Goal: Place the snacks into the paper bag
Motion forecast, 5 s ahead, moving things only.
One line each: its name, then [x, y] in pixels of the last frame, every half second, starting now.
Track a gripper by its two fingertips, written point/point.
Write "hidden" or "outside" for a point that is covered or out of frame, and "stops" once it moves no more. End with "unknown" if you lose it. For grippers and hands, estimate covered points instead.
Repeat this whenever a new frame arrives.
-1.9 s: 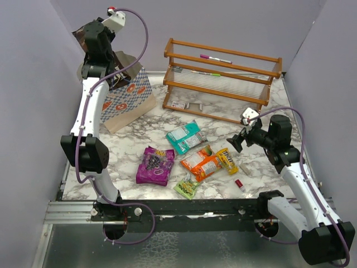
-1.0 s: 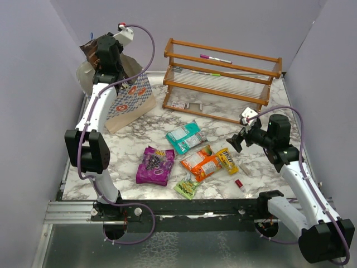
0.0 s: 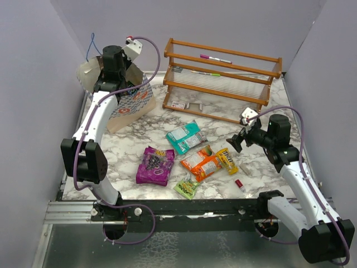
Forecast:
brown snack bag: [114, 78] [116, 85] [116, 87] [116, 88] stops
robot's left gripper: [113, 59]/[114, 60] [117, 67]/[118, 68] [116, 68]/[121, 72] [107, 54]/[124, 64] [134, 64]/[152, 78] [162, 106]/[172, 123] [163, 136]/[166, 153] [167, 145]/[165, 159] [174, 136]/[176, 149] [175, 124]/[181, 135] [174, 134]/[178, 141]
robot's right gripper: [227, 139]/[240, 122] [227, 139]/[240, 122] [227, 139]/[240, 122] [227, 139]/[240, 122] [227, 139]/[240, 122] [230, 135]/[245, 120] stops

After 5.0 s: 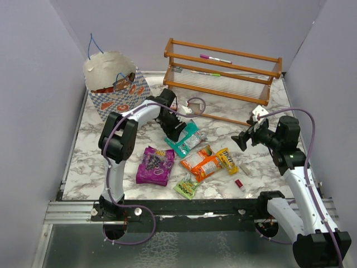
teal snack pouch: [186, 139] [187, 138] [183, 128] [179, 116] [175, 77] [147, 42] [104, 45] [106, 66] [113, 80] [118, 88] [120, 95]
robot's left gripper: [174, 135]/[178, 141] [176, 139]/[177, 139] [177, 128]/[177, 129] [174, 115]/[175, 116] [166, 82]/[166, 83] [139, 50]/[140, 51] [101, 50]/[102, 51] [100, 67]/[101, 68] [103, 77]/[104, 78] [112, 90]/[112, 91] [107, 75]/[113, 86]

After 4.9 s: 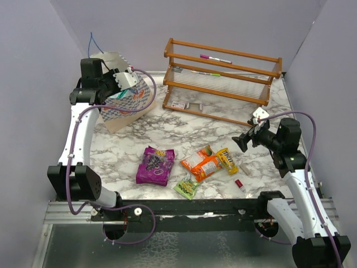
yellow candy packet: [227, 161] [227, 161] [227, 161] [227, 161] [227, 161] [227, 159] [229, 149] [227, 133] [224, 127] [224, 129] [223, 132]
robot's left gripper: [109, 80]/[113, 86] [100, 58]/[115, 74] [142, 70]/[157, 86] [155, 93]/[168, 108] [162, 103]/[172, 118] [167, 106]/[177, 123] [171, 109]/[180, 125] [191, 109]/[199, 126] [213, 116]/[220, 128] [220, 122]/[224, 128] [222, 124]/[223, 125]
robot's right gripper: [232, 137]/[247, 121] [232, 137]/[247, 121] [232, 137]/[247, 121] [234, 155]/[242, 140] [232, 169]/[235, 157] [230, 165]/[231, 160] [232, 158]/[232, 157] [229, 136]/[229, 135] [225, 133]/[226, 132] [225, 137]/[226, 136] [225, 138]/[226, 137]

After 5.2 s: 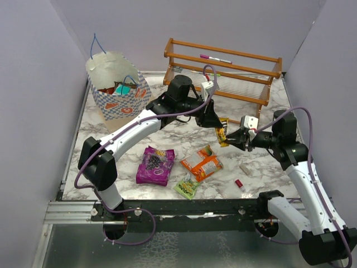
yellow candy packet: [222, 132] [209, 120] hidden [125, 43] hidden [121, 80] [122, 89] [116, 94] [115, 95] [115, 95] hidden
robot's left gripper: [222, 124]/[223, 126] [209, 112]/[210, 115] [167, 63]/[170, 66] [122, 44]/[126, 46] [104, 56]/[107, 57] [118, 71]/[121, 73] [117, 72]/[126, 77] [108, 62]/[128, 72] [103, 59]/[126, 69] [111, 60]/[133, 70] [133, 62]/[153, 77]
robot's right gripper: [225, 141]/[226, 136] [224, 150]/[230, 133] [225, 149]/[231, 132] [225, 150]/[231, 132] [225, 150]/[231, 133] [225, 150]/[231, 133] [225, 151]/[231, 133] [225, 151]/[231, 133] [224, 151]/[230, 133] [224, 156]/[229, 139] [218, 170]/[219, 155]

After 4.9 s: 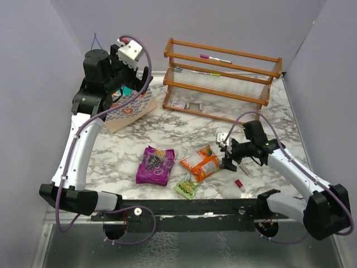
orange snack pouch: [202, 163] [202, 163] [201, 163] [200, 163] [201, 162] [208, 154] [214, 142] [215, 141] [214, 143] [206, 134] [194, 101]
robot's left gripper: [132, 62]/[152, 76] [140, 65]/[159, 81] [150, 70]/[167, 87] [155, 75]/[172, 92] [160, 82]/[175, 100] [175, 89]/[188, 106] [195, 105]/[202, 123] [209, 124]/[211, 133] [210, 130]/[210, 130] [204, 126]/[204, 126] [188, 89]/[189, 90]
robot's right gripper: [219, 167]/[220, 151] [216, 173]/[216, 162] [216, 167]/[216, 160] [216, 168]/[218, 156] [216, 161]/[216, 160] [218, 143]/[218, 142] [223, 129]/[224, 128] [224, 128]/[224, 127] [223, 129]/[224, 127] [223, 136]/[229, 123] [223, 143]/[233, 126]

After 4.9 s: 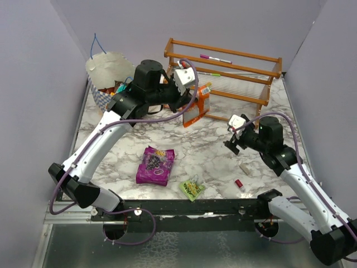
orange snack pouch: [196, 105] [184, 81] [177, 66] [174, 58] [170, 47] [161, 34] [124, 32] [109, 54] [113, 71] [116, 75] [121, 80]
robot's left gripper: [193, 98]/[193, 99] [177, 70]/[178, 71] [174, 61]/[175, 62] [171, 53]/[172, 54] [167, 44]/[168, 45] [160, 35]/[160, 36] [122, 26]/[123, 26] [107, 51]/[108, 52] [110, 65]/[111, 66] [114, 68]/[115, 68] [120, 74]/[120, 74]
robot's right gripper: [223, 141]/[233, 124] [226, 143]/[238, 125] [229, 142]/[242, 125] stops

